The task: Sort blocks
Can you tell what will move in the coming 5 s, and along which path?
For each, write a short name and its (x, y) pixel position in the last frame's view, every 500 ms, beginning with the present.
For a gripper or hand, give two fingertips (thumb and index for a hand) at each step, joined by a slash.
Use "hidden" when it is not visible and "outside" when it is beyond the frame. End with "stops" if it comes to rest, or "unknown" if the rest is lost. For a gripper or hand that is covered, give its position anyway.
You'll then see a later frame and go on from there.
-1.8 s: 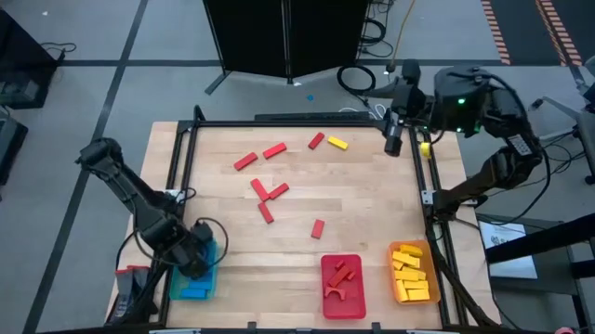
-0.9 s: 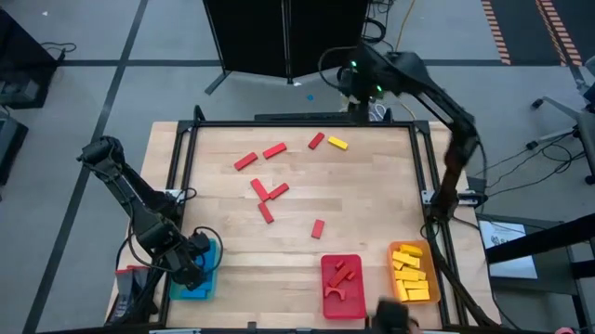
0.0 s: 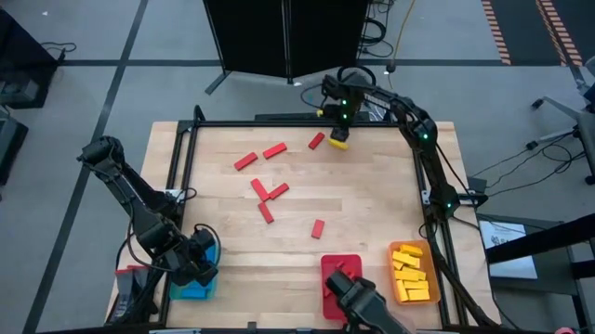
robot's left gripper: (204, 264)/(213, 274) (203, 263)/(213, 274) (215, 261)/(226, 267) (264, 187)/(267, 188) (275, 150)/(275, 151) (275, 150)/(275, 150) (275, 150)/(275, 150) (296, 134)/(296, 134) (324, 133)/(324, 133) (304, 125)/(304, 125) (293, 120)/(293, 120)
robot's right gripper: (340, 141)/(344, 131) (344, 150)/(347, 138) (349, 134)/(352, 123) (360, 119)/(360, 119) (347, 135)/(347, 135) (341, 142)/(341, 142) (346, 142)/(346, 142) (365, 133)/(365, 133) (389, 131)/(389, 131) (395, 132)/(395, 132) (392, 143)/(392, 143)

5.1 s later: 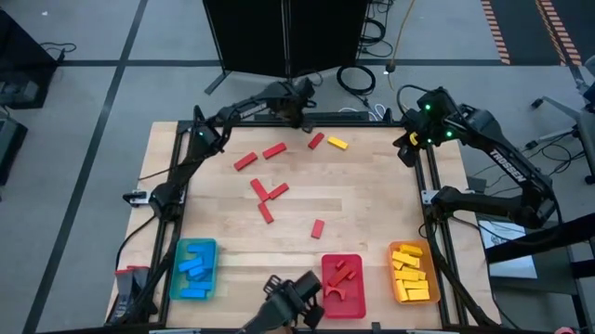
hand on the left: (294, 329)/(284, 319) (295, 328)/(285, 317) (300, 328)/(289, 315) (301, 327)/(291, 312) (297, 327)/(290, 306) (294, 327)/(289, 302) outside outside outside outside outside
robot's left gripper: (296, 125)/(296, 125) (299, 134)/(299, 134) (311, 136)/(311, 136) (301, 124)/(301, 124) (304, 131)/(304, 131) (325, 134)/(325, 134) (303, 130)/(303, 130) (251, 101)/(251, 101) (206, 107)/(206, 107) (197, 112)/(197, 112) (189, 114)/(189, 114)
robot's right gripper: (392, 144)/(392, 144) (401, 143)/(401, 143) (403, 141)/(403, 141) (404, 141)/(404, 141) (404, 138)/(404, 138) (404, 138)/(404, 138) (387, 124)/(387, 124) (349, 135)/(349, 135) (333, 119)/(333, 119) (334, 104)/(334, 104) (335, 99)/(335, 99)

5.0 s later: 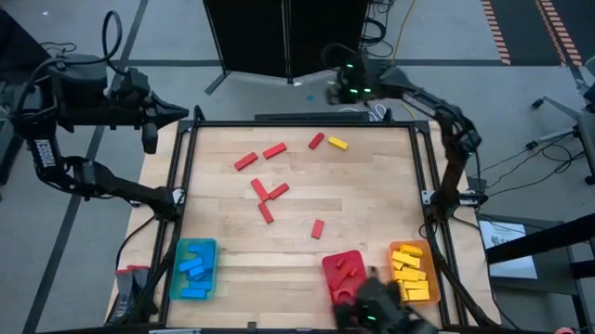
hand on the right: outside outside outside outside outside outside (395, 331)/(407, 317) (382, 329)/(393, 312) (371, 328)/(382, 308) (371, 327)/(381, 308) (374, 326)/(388, 307)
robot's left gripper: (189, 114)/(189, 114) (184, 101)/(184, 101) (185, 102)/(185, 102) (183, 103)/(183, 103) (181, 103)/(181, 103) (176, 104)/(176, 104) stops
robot's right gripper: (335, 99)/(335, 99) (348, 140)/(348, 140) (357, 149)/(357, 149) (361, 152)/(361, 152) (368, 146)/(369, 146) (363, 121)/(364, 121) (354, 140)/(358, 129) (350, 150)/(355, 135) (338, 149)/(345, 135) (341, 148)/(347, 135) (344, 143)/(344, 143)

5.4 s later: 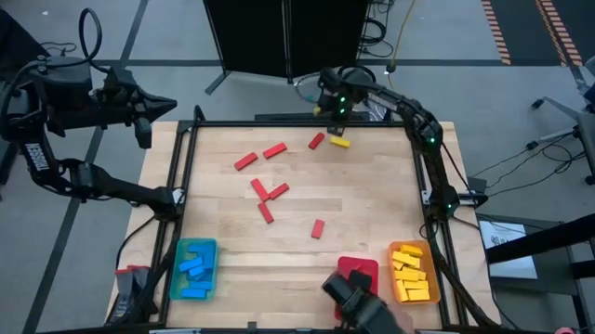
yellow block: (339, 142) (339, 142) (339, 142) (339, 142) (339, 142) (339, 142) (339, 142) (336, 144) (328, 148) (320, 152) (315, 154)
hand on the right: (377, 325)/(392, 306) (385, 327)/(401, 310) (386, 327)/(401, 312) outside outside outside outside outside outside outside (333, 332)/(345, 326)
robot's left gripper: (176, 104)/(176, 105) (176, 104)/(176, 105) (169, 104)/(169, 105) (168, 104)/(168, 105) (165, 101)/(166, 102) (164, 95)/(165, 96) (163, 99)/(163, 100) (151, 101)/(152, 102) (142, 102)/(143, 103) stops
robot's right gripper: (337, 124)/(337, 123) (351, 135)/(354, 129) (357, 142)/(357, 142) (342, 141)/(342, 141) (356, 128)/(356, 128) (360, 148)/(360, 148) (356, 146)/(356, 146) (354, 149)/(354, 149) (343, 137)/(343, 137) (318, 134)/(318, 134) (318, 154)/(317, 143)

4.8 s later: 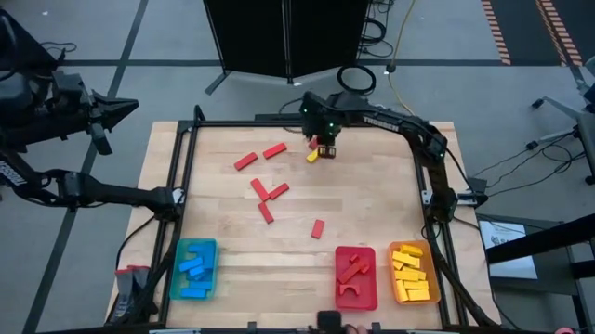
hand on the right: (338, 332)/(351, 327) (324, 332)/(334, 324) outside outside (316, 332)/(326, 320) (317, 332)/(327, 319) (317, 332)/(327, 318) outside (333, 332)/(347, 319) (337, 331)/(351, 317) outside
robot's right gripper: (321, 141)/(321, 137) (312, 161)/(309, 146) (311, 162)/(309, 150) (312, 162)/(312, 162) (309, 153)/(308, 146) (316, 160)/(311, 147) (311, 155)/(309, 147) (306, 155)/(306, 154) (314, 159)/(317, 150) (321, 159)/(325, 144) (325, 155)/(326, 154)

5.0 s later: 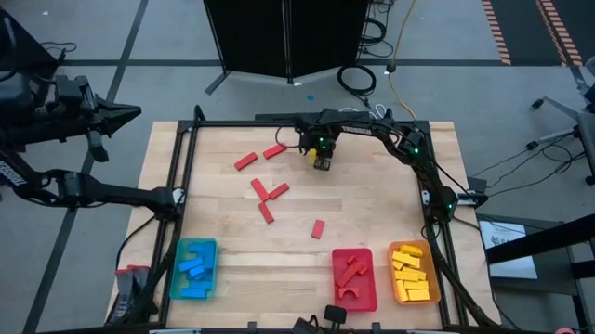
yellow block: (313, 156) hidden (314, 159) (317, 160) (318, 153) (353, 198) (396, 256) (403, 271) (410, 272) stops
robot's right gripper: (325, 155)/(326, 154) (314, 158)/(315, 157) (304, 161)/(314, 152) (314, 165)/(320, 160) (320, 158)/(323, 155) (380, 203)/(385, 200) (404, 257)/(409, 255) (412, 272)/(425, 267) (376, 253)/(396, 247) (319, 215)/(334, 204) (320, 236)/(324, 218)

